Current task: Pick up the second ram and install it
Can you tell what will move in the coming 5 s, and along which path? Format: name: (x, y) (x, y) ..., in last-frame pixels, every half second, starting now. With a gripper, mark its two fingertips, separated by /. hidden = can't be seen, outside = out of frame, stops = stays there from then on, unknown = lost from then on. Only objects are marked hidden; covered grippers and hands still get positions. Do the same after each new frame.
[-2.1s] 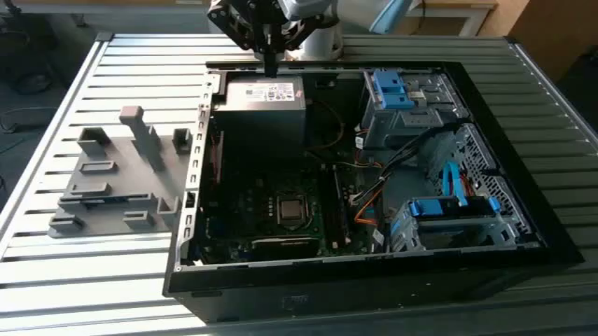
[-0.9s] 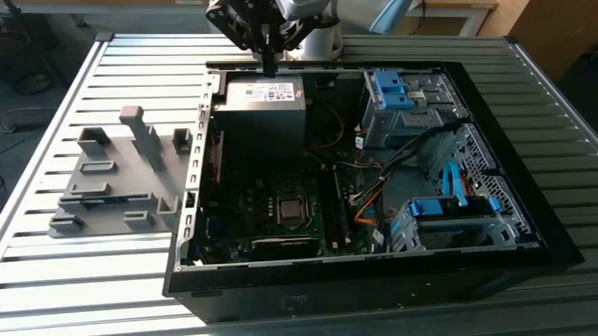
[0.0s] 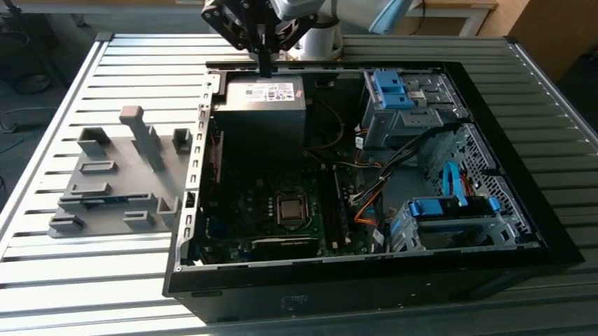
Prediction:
gripper: (268, 76)/(267, 76) (266, 76)/(265, 76) (263, 76)/(263, 76) (260, 76)/(260, 76) (258, 76)/(258, 76) (256, 76)/(256, 76) (255, 76)/(254, 76) (253, 76)/(253, 76) (252, 76)/(251, 76) stops

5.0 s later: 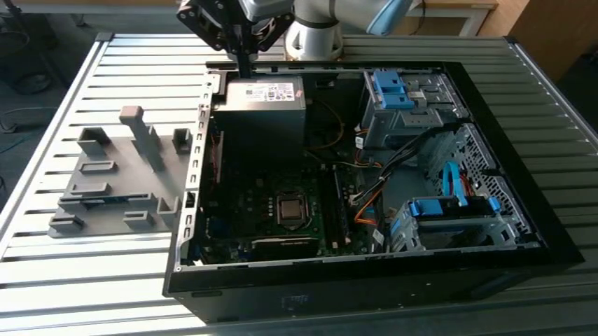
gripper: (248, 76)/(248, 76) (247, 76)/(246, 76) (245, 77)/(245, 77) (243, 77)/(243, 77) (241, 77)/(241, 77) (239, 77)/(238, 77) (236, 77)/(235, 77) (233, 77)/(233, 77) (231, 78)/(230, 78) (228, 78)/(228, 78) (225, 78)/(225, 78)

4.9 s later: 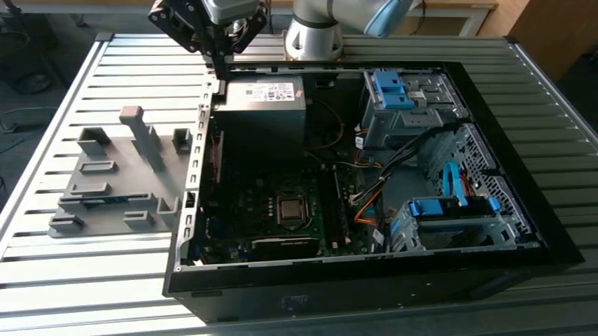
gripper: (226, 78)/(225, 78) (223, 78)/(222, 78) (220, 78)/(220, 78) (218, 79)/(217, 79) (215, 79)/(215, 79) (213, 79)/(212, 79) (210, 79)/(210, 79) (208, 79)/(208, 79) (206, 79)/(206, 79) stops

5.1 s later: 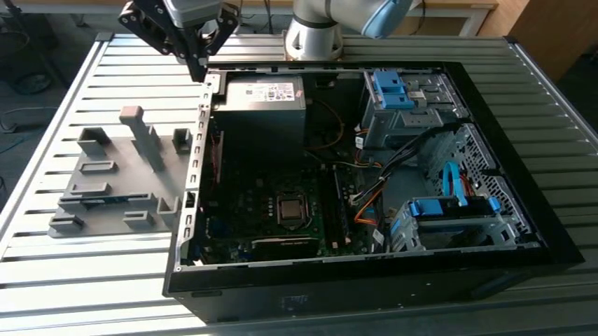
gripper: (202, 80)/(201, 80) (199, 80)/(199, 80) (197, 80)/(196, 80) (194, 81)/(193, 81) (191, 81)/(191, 81) (189, 81)/(188, 81) (185, 81)/(185, 81) (181, 81)/(180, 81) (175, 82)/(174, 82) (170, 82)/(169, 82) (166, 82)/(166, 82)

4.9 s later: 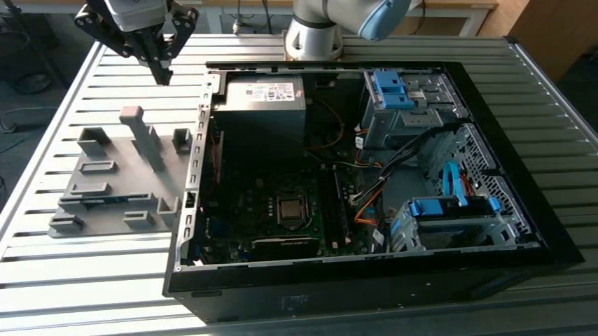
gripper: (167, 82)/(167, 82) (164, 82)/(163, 82) (161, 83)/(161, 83) (159, 83)/(158, 83) (156, 83)/(155, 83) (153, 83)/(153, 83) (151, 84)/(150, 84) (149, 84)/(149, 84) (145, 84)/(144, 84) stops

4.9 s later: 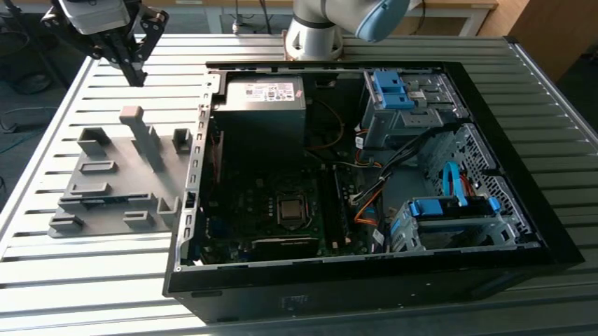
gripper: (142, 84)/(141, 84) (139, 84)/(138, 84) (137, 85)/(137, 85) (136, 89)/(135, 89) (133, 91)/(133, 91) (129, 92)/(128, 92) (123, 93)/(123, 93) (119, 96)/(119, 96) (116, 97)/(115, 97) (108, 97)/(107, 97) (98, 99)/(97, 99)

